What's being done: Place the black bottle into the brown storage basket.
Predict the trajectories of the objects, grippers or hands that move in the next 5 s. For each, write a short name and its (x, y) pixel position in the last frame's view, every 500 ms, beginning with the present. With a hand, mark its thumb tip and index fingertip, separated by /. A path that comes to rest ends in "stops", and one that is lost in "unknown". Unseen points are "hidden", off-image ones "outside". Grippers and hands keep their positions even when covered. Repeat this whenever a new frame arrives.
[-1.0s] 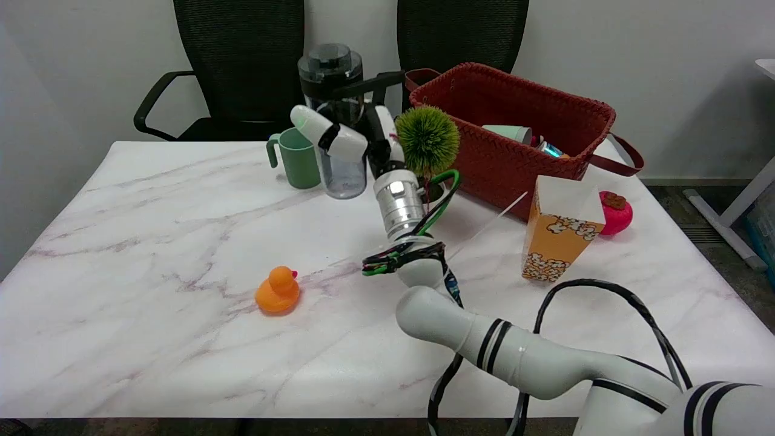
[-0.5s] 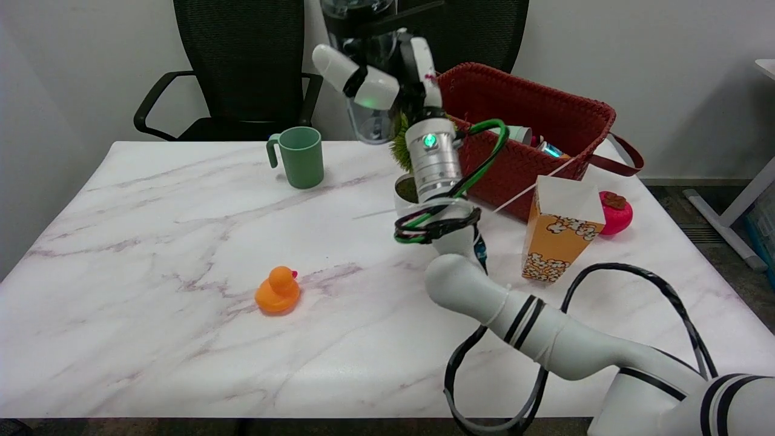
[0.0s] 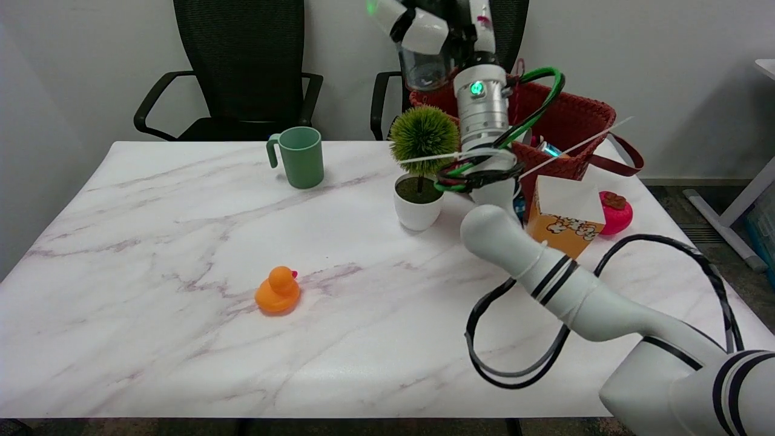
black translucent bottle: (421, 12) (475, 2) (499, 13) (519, 26) (525, 47) (531, 67) (527, 91) (510, 119) (498, 132) stops
white five-fingered robot hand: (372, 4)/(414, 0) (429, 0)/(466, 0) (450, 11)/(487, 0) (471, 26)/(506, 4) (489, 58)/(515, 25) (506, 90)/(525, 46) (517, 115)/(532, 54) (517, 130)/(535, 45) (513, 119)/(540, 18) (518, 78)/(569, 0) (564, 34)/(624, 0)

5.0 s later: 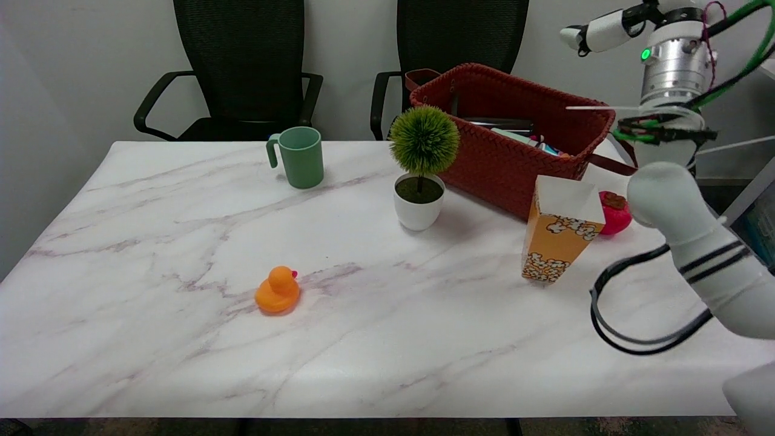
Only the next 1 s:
white five-fingered robot hand: (564, 34)/(624, 0) (573, 35)/(648, 0) (548, 82)/(631, 26)

